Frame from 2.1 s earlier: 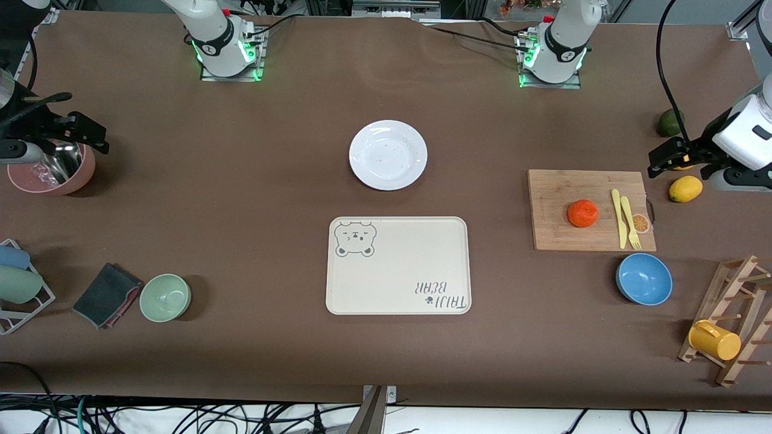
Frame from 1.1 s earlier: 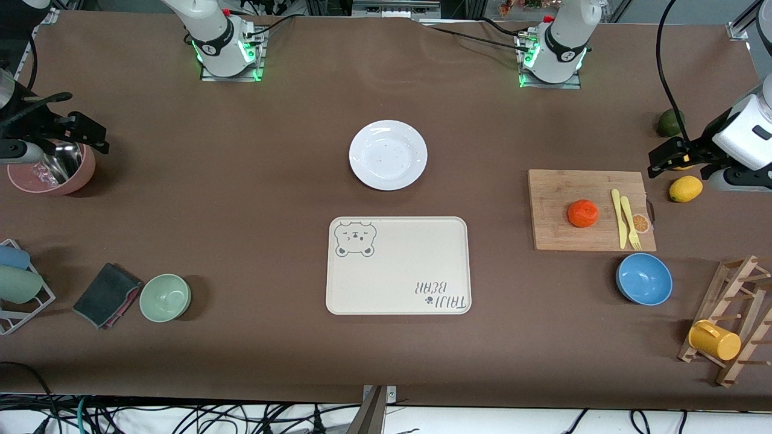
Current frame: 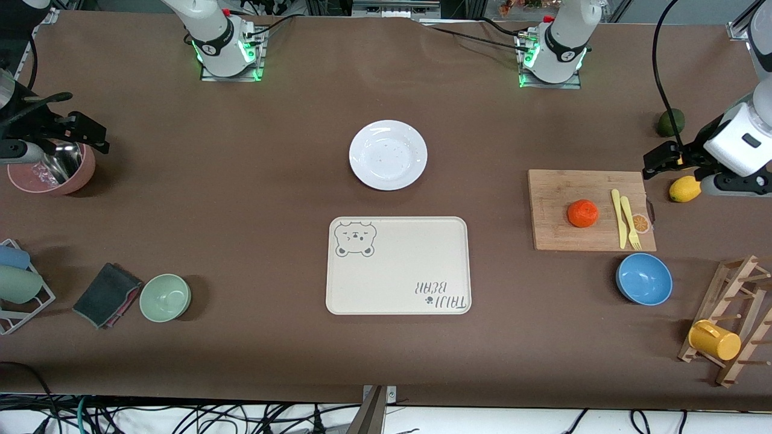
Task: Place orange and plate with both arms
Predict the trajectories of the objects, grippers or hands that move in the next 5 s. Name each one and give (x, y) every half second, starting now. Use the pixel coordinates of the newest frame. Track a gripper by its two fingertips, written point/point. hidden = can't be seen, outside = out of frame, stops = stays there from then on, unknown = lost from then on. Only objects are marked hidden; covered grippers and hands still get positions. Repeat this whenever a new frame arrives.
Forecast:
orange: (583, 213) (583, 213) (583, 213) (583, 213) (583, 213) (573, 213) (532, 209) (463, 186) (407, 154) hidden hidden
robot's left gripper: (646, 175)/(694, 176) (618, 196)/(657, 195) (588, 217)/(621, 216) (576, 213)/(607, 210) (569, 215)/(599, 211) (569, 217)/(592, 214) (541, 219)/(565, 215) (448, 191)/(471, 183) (379, 147)/(402, 140) (370, 150)/(392, 143) (380, 154)/(407, 143)

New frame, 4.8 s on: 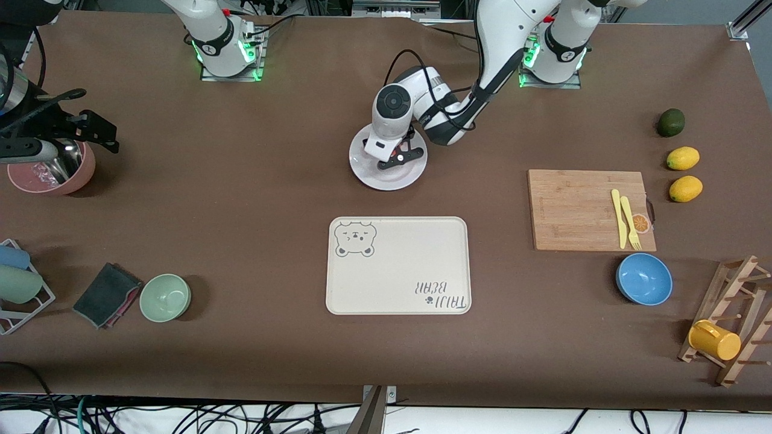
robot's left gripper: (375, 150)/(398, 142) (381, 163)/(409, 150) (441, 207)/(472, 188) (554, 241)/(586, 223) (616, 240)/(650, 229) (659, 210)/(700, 204) (649, 178)/(694, 177) (638, 173)/(685, 176) stops
robot's right gripper: (66, 151)/(114, 149) (66, 151)/(114, 149) (66, 151)/(115, 148) (66, 150)/(115, 148) (113, 144)/(156, 139) (236, 178)/(270, 174) (302, 184)/(332, 186) (323, 185)/(348, 184) (351, 187)/(370, 182) (343, 171)/(360, 162) (339, 163)/(355, 155)

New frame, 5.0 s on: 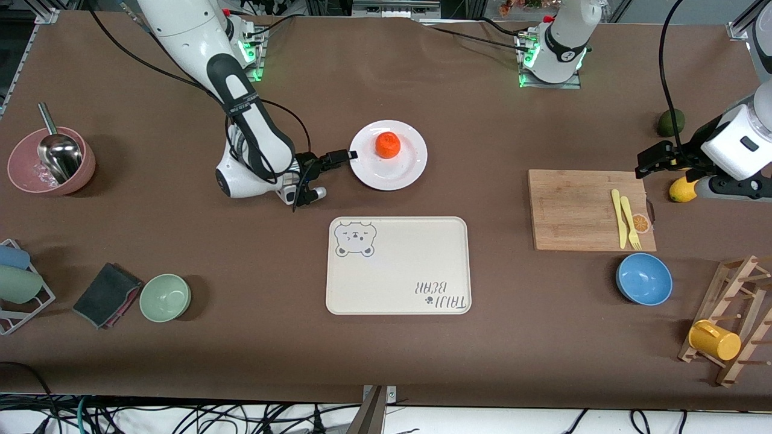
orange: (387, 145) (387, 145) (387, 145) (386, 161) (385, 184) (392, 227) (397, 247) (402, 251) stops
white plate: (388, 154) (388, 154) (388, 154) (387, 172) (385, 194) (389, 239) (393, 259) (397, 262) stops
robot's right gripper: (339, 163)/(355, 155) (349, 161)/(361, 155) (357, 156)/(365, 152) (360, 159)/(362, 159) (353, 190)/(355, 189) (355, 233)/(356, 233) (366, 247)/(367, 247) (373, 246)/(374, 247) (355, 251)/(369, 249) (311, 263)/(341, 251) (205, 265)/(246, 251)

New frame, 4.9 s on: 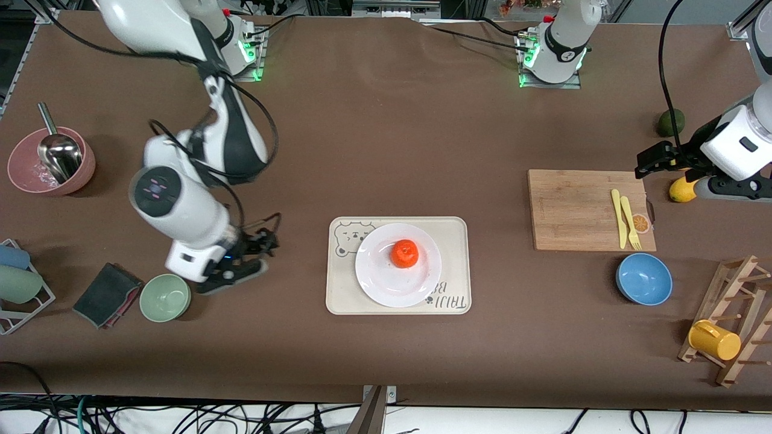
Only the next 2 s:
robot's right gripper: (227, 268)/(265, 254) (110, 203)/(156, 193) (85, 157)/(132, 154) (72, 147)/(120, 147) (65, 144)/(112, 144)

